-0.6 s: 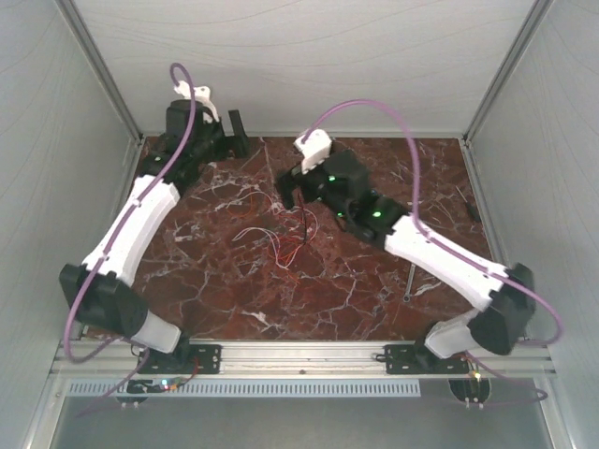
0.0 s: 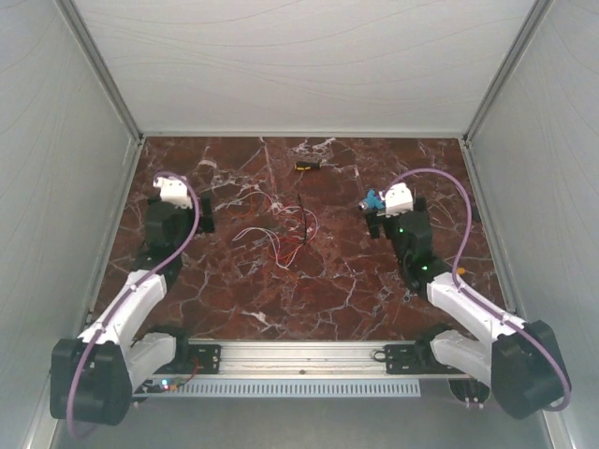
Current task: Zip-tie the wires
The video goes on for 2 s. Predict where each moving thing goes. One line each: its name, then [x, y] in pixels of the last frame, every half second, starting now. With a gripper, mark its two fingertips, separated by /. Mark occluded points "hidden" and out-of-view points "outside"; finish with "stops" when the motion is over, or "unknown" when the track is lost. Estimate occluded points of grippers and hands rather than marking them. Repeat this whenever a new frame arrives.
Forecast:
robot's left gripper: [176, 208]/[209, 208] [185, 222]/[215, 221] [192, 221]/[220, 222] [191, 214]/[220, 215] [191, 214]/[220, 214]
robot's right gripper: [376, 213]/[410, 204] [397, 227]/[431, 227] [384, 225]/[415, 222] [386, 218]/[416, 216] [386, 218]/[416, 216]

